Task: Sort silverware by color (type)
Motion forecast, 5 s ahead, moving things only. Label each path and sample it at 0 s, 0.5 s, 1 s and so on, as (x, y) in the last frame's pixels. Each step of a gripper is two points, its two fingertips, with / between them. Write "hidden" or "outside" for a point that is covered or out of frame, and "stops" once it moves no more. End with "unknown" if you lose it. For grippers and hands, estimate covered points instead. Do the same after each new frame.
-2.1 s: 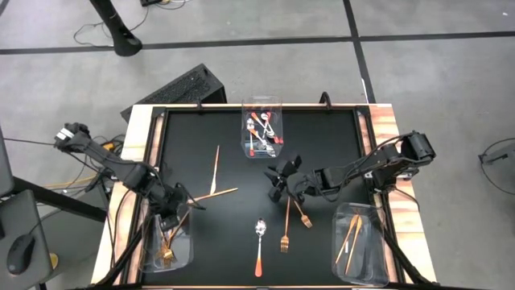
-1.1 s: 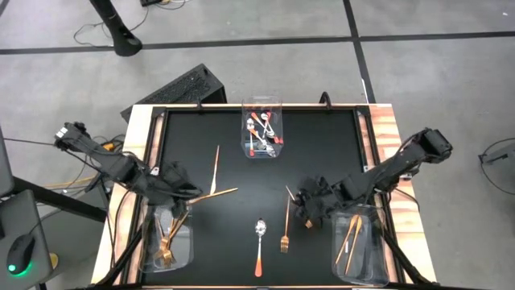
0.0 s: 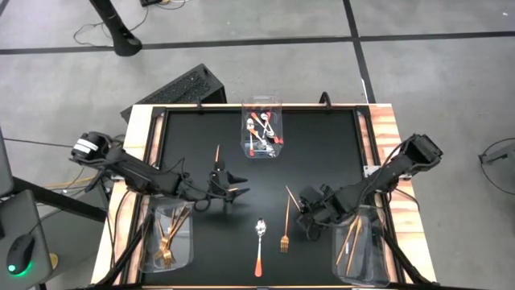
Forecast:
gold fork: (300, 209) (300, 209) (300, 209) (300, 210) (299, 210) (299, 210) (294, 200) (285, 190) (268, 185) (254, 180) (254, 180)
left gripper: (249, 189)/(248, 180) (245, 184)/(243, 174) (242, 183)/(239, 174) (240, 181)/(237, 173) (234, 184)/(231, 176) (229, 187)/(227, 178) (229, 187)/(227, 178) (231, 186)/(228, 177) (238, 181)/(234, 170) (243, 176)/(240, 165) (245, 173)/(245, 167)
right gripper: (297, 213)/(305, 204) (293, 212)/(302, 203) (291, 212)/(301, 203) (291, 210)/(301, 203) (291, 208)/(299, 202) (293, 204)/(297, 202) (287, 195)/(290, 193) (279, 185)/(281, 183) (261, 181)/(264, 178) (247, 177)/(249, 175) (247, 177)/(249, 175)

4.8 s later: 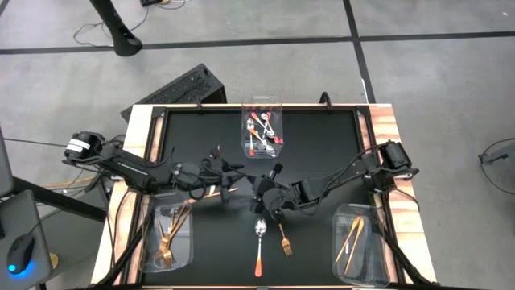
gold fork: (254, 180) (254, 180) (243, 177) (212, 171) (185, 185) (171, 222) (179, 231) (189, 239) stops
left gripper: (245, 175)/(244, 166) (246, 172)/(245, 169) (239, 171)/(239, 168) (216, 177)/(215, 174) (187, 198)/(188, 195) (168, 221)/(171, 219) (173, 223)/(175, 222) (169, 225)/(183, 215) (167, 213)/(183, 201) (191, 190)/(190, 181) (196, 190)/(194, 182)
right gripper: (247, 177)/(249, 175) (246, 177)/(250, 175) (248, 181)/(252, 176) (251, 183)/(255, 176) (253, 181)/(258, 175) (258, 187)/(263, 179) (240, 190)/(243, 185) (229, 192)/(230, 184) (223, 195)/(223, 184) (224, 197)/(224, 187) (227, 194)/(227, 191)

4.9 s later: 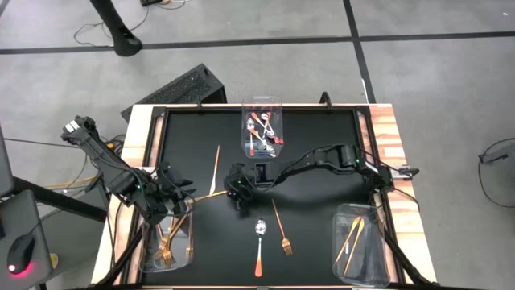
gold knife: (212, 196) (212, 191) (245, 187) (245, 187) (245, 187) (245, 187) (245, 187) (246, 184) (263, 177) (267, 177) (271, 176)
left gripper: (196, 190)/(193, 182) (199, 188)/(196, 180) (200, 186)/(196, 178) (206, 204)/(207, 191) (222, 207)/(224, 192) (237, 199)/(238, 184) (241, 195)/(241, 180) (244, 186)/(244, 183) (263, 179)/(263, 176) stops
right gripper: (226, 195)/(226, 191) (229, 193)/(229, 189) (250, 179)/(250, 172) (265, 178)/(266, 171) (276, 183)/(277, 176) (281, 191)/(282, 184) (282, 191)/(284, 184) (287, 187)/(291, 179) (289, 180)/(295, 176) (271, 177)/(279, 171) (269, 174)/(271, 170)

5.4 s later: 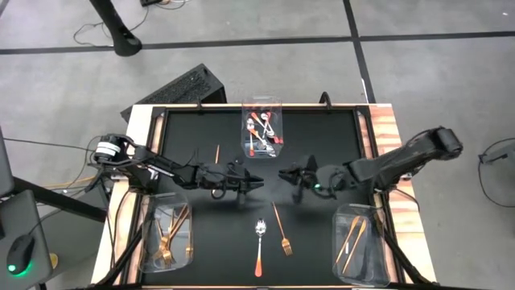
gold fork: (282, 232) (282, 232) (282, 232) (282, 232) (282, 232) (282, 232) (283, 228) (284, 222) (294, 192) (283, 185) (275, 184)
gold knife: (286, 173) (332, 193) (356, 229) (360, 246) (359, 250) (358, 251) (357, 248) stops
right gripper: (278, 174)/(279, 171) (328, 190)/(331, 187) (351, 223)/(354, 221) (345, 232)/(355, 226) (306, 222)/(314, 214) (284, 226)/(293, 219) (281, 228)/(287, 224) (282, 223)/(285, 221) (293, 193)/(295, 192) (283, 187)/(285, 185) (275, 186)/(277, 184)

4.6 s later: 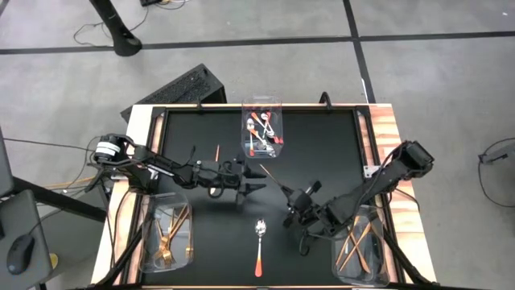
gold fork: (280, 185) (274, 184) (273, 184) (263, 193) (208, 181) (180, 167) (179, 197) (177, 227) (180, 232) (184, 236) (184, 237)
left gripper: (266, 185)/(266, 176) (267, 186)/(267, 172) (269, 180)/(269, 178) (263, 188)/(263, 186) (212, 181)/(212, 179) (170, 179)/(171, 176) (171, 197)/(173, 195) (171, 214)/(175, 213) (192, 198)/(195, 190) (212, 182)/(215, 168) (214, 176)/(217, 166)
right gripper: (280, 188)/(282, 185) (274, 186)/(276, 184) (273, 188)/(275, 185) (271, 192)/(276, 185) (268, 180)/(275, 172) (254, 179)/(261, 171) (246, 178)/(251, 170) (237, 177)/(242, 169) (245, 181)/(249, 173) (252, 185)/(256, 176) (256, 186)/(260, 178)

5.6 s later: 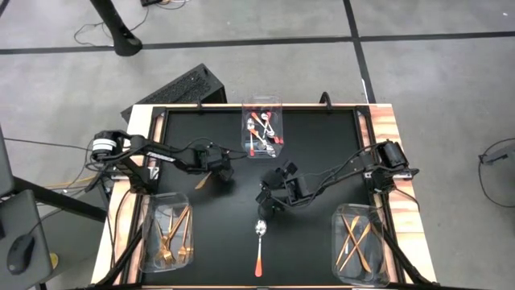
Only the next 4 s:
gold knife: (212, 172) (213, 171) (221, 171) (229, 172) (237, 172) (244, 172) (251, 176) (287, 192) (314, 205)
left gripper: (212, 172)/(215, 169) (214, 171)/(215, 169) (223, 170)/(221, 167) (233, 168)/(231, 165) (242, 168)/(241, 165) (252, 168)/(250, 164) (252, 169)/(250, 163) (249, 164)/(244, 157) (248, 161)/(243, 154)
right gripper: (259, 187)/(263, 179) (256, 186)/(260, 178) (249, 183)/(253, 176) (246, 181)/(248, 175) (245, 179)/(247, 174) (243, 178)/(246, 173) (248, 177)/(249, 174) (283, 193)/(285, 190) (311, 205)/(314, 203)

